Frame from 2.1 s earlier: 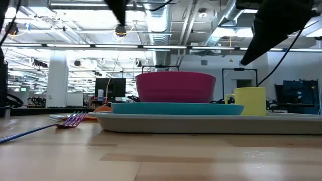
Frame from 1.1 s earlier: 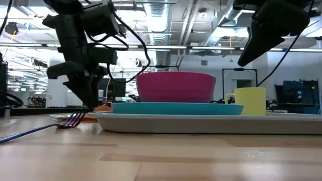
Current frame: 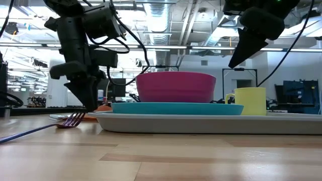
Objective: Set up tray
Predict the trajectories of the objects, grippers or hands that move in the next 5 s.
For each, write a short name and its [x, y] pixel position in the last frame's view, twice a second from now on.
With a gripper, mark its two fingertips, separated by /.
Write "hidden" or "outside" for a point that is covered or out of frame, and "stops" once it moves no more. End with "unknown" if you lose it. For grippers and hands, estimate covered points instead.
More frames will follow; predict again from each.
orange cloth napkin: [95, 114] [95, 114] [94, 113] [93, 112] [103, 92] [153, 38] [197, 34] [220, 75] [248, 85] [277, 87] [294, 89]
robot's left gripper: [95, 110]/[92, 111] [92, 126]/[87, 128] [89, 124]/[85, 125] [90, 125]/[90, 125] [108, 74]/[108, 74] outside [193, 5]/[193, 5] [214, 50]/[214, 50] [255, 63]/[255, 62] [280, 53]/[281, 52] [300, 65]/[301, 64]
robot's right gripper: [230, 67]/[231, 66] [230, 67]/[231, 66] [230, 67]/[230, 66] [227, 66]/[228, 65] [220, 66]/[223, 67] [236, 9]/[238, 12] outside outside outside stops

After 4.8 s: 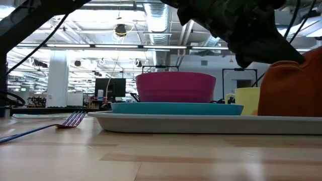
orange cloth napkin: [294, 88] [293, 100] [291, 114] [291, 114] [291, 114] [291, 114] [289, 113] [277, 112] [259, 113] [253, 113] [253, 113]
gray tray: [210, 123] [210, 123] [210, 123] [210, 123] [210, 123] [210, 123] [216, 122] stops
robot's left gripper: [302, 64]/[302, 63] [295, 70]/[297, 67] [259, 25]/[262, 14] outside outside outside outside outside outside outside outside
robot's right gripper: outside outside outside [308, 54]/[311, 59] [304, 106]/[313, 107] [277, 109]/[285, 110] [281, 124]/[288, 122] [264, 120]/[269, 116] [245, 119]/[248, 114] [242, 118]/[242, 112] [254, 94]/[257, 94]

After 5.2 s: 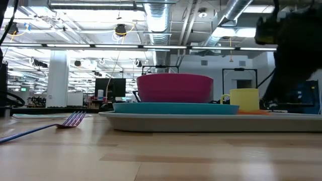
robot's left gripper: outside outside outside outside outside outside outside outside outside [79, 20]/[81, 20] [77, 82]/[75, 77]
robot's right gripper: [263, 100]/[264, 101] [284, 126]/[284, 123] [307, 118]/[306, 115] [321, 120]/[321, 115] [312, 112]/[314, 108] [308, 124]/[311, 120] [317, 123]/[320, 119] [287, 98]/[290, 98] [303, 88]/[307, 87] outside [316, 80]/[318, 81]

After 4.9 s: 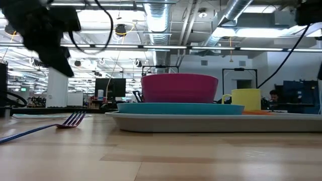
iridescent spoon: hidden hidden hidden hidden hidden hidden hidden hidden [289, 95] [280, 105] [270, 114]
robot's left gripper: [74, 76]/[72, 72] [81, 94]/[78, 91] [101, 69]/[99, 65] [101, 68]/[100, 64] [111, 58]/[110, 54] [110, 59]/[109, 55] [108, 61]/[107, 56] [108, 61]/[107, 56] [108, 61]/[107, 55] [106, 63]/[105, 58] [106, 64]/[105, 58]
robot's right gripper: [321, 79]/outside [317, 85]/[318, 85] outside outside outside outside outside outside [299, 93]/[301, 93] [268, 103]/[270, 103] [269, 122]/[274, 120]

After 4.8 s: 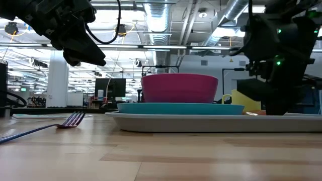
iridescent fork: [43, 128] [43, 128] [43, 128] [43, 128] [43, 127] [42, 128] [40, 126] [68, 112] [132, 67] [167, 41] [171, 40]
robot's left gripper: [106, 64]/[105, 59] [106, 64]/[105, 59] [98, 69]/[97, 63] [73, 102]/[69, 100] [83, 118]/[78, 115] [77, 121]/[70, 115] [75, 123]/[73, 121] [97, 76]/[97, 76] [145, 1]/[145, 1] outside outside
robot's right gripper: [269, 119]/[273, 119] [264, 114]/[271, 113] [241, 83]/[252, 85] [231, 74]/[241, 78] [231, 74]/[242, 78] [231, 74]/[242, 78] [232, 74]/[242, 78] [225, 61]/[234, 70] [194, 7]/[200, 27] [155, 15]/[162, 37] [151, 9]/[155, 28]

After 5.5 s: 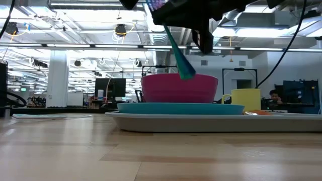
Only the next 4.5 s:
iridescent fork: [172, 40] [191, 32] [222, 37] [283, 83] [266, 100] [269, 114] [269, 114] [269, 114] [267, 114] [270, 109]
gray tray: [220, 123] [220, 123] [220, 123] [220, 123] [220, 123] [220, 123] [220, 123] [220, 123] [215, 123] [213, 123]
teal plate: [181, 109] [181, 109] [181, 109] [181, 109] [181, 109] [181, 109] [181, 109] [181, 109] [175, 109] [173, 109]
pink bowl: [180, 89] [180, 89] [180, 89] [180, 89] [180, 89] [180, 89] [180, 89] [180, 89] [174, 89] [173, 89]
robot's right gripper: [154, 20]/[155, 22] [156, 24]/[156, 24] [196, 8]/[196, 9] [260, 81]/[260, 81] [247, 95]/[247, 96] [248, 100]/[252, 104] [242, 106]/[246, 110] [236, 117]/[239, 119] [235, 124]/[237, 125] [236, 114]/[237, 114]

